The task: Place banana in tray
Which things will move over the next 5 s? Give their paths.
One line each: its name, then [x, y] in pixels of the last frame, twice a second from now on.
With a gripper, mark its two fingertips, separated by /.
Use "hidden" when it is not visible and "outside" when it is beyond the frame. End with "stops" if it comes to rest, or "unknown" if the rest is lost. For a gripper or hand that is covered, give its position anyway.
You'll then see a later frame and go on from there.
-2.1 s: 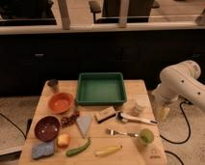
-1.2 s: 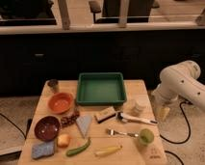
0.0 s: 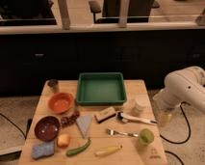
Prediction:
robot's right gripper: [160, 125]/[155, 100] [160, 130]/[156, 105] [159, 134]/[154, 108] [156, 138]/[152, 111] [152, 142]/[149, 115] [148, 145]/[145, 118] [144, 148]/[142, 121] [139, 151]/[137, 124] [134, 153]/[133, 126] [129, 154]/[130, 128] [125, 155]/[126, 130]

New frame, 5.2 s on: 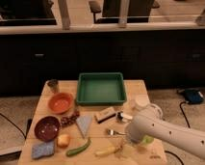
robot's right gripper: [124, 155]/[126, 130] [122, 155]/[124, 131] [120, 156]/[123, 132] [119, 157]/[122, 133] [118, 158]/[121, 134] [119, 159]/[121, 135] [119, 159]/[122, 136] [117, 162]/[117, 137] [114, 163]/[113, 138] [113, 163]/[110, 138] [112, 163]/[109, 139]

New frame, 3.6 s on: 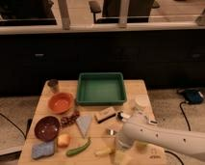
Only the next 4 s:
yellow banana: [108, 151] [108, 150] [108, 148] [108, 147] [108, 145] [107, 144] [107, 143] [107, 141] [107, 140]
robot's right gripper: [116, 162]/[116, 137] [114, 163]/[112, 138] [112, 163]/[110, 138] [112, 163]/[109, 140] [113, 163]/[110, 141] [112, 155]/[111, 148] [112, 154]/[112, 153] [113, 148]/[113, 146] [113, 140]/[113, 138]

